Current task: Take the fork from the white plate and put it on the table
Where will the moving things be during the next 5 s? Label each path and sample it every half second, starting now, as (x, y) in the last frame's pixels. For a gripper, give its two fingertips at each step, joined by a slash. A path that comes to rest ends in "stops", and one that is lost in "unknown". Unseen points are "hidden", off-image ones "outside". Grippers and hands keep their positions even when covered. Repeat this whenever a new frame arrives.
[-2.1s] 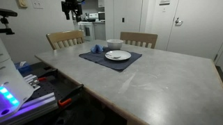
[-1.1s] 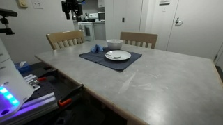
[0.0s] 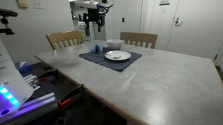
gripper: (100, 31)/(89, 29) (102, 32)/(91, 30) (102, 36)/(93, 34) (103, 47)/(97, 44) (104, 52)/(102, 48) (106, 52)/(105, 48) (109, 55)/(112, 53) (108, 56)/(114, 55) (112, 55)/(116, 53) (113, 55)/(118, 52) (113, 56)/(119, 52)

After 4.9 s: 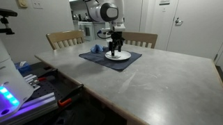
silver fork: (114, 57) (114, 57) (114, 57) (114, 57) (115, 56) (116, 56) (115, 55) (111, 53) (102, 51) (96, 53) (98, 55)
gripper: (114, 56)/(119, 52) (112, 55)/(117, 51) (111, 58)/(115, 54) (111, 58)/(115, 54) (112, 58)/(114, 56) (113, 56)/(114, 56) (113, 56)/(114, 56) (109, 54)/(110, 54) (101, 51)/(101, 51) (94, 53)/(94, 53) (97, 55)/(97, 55)

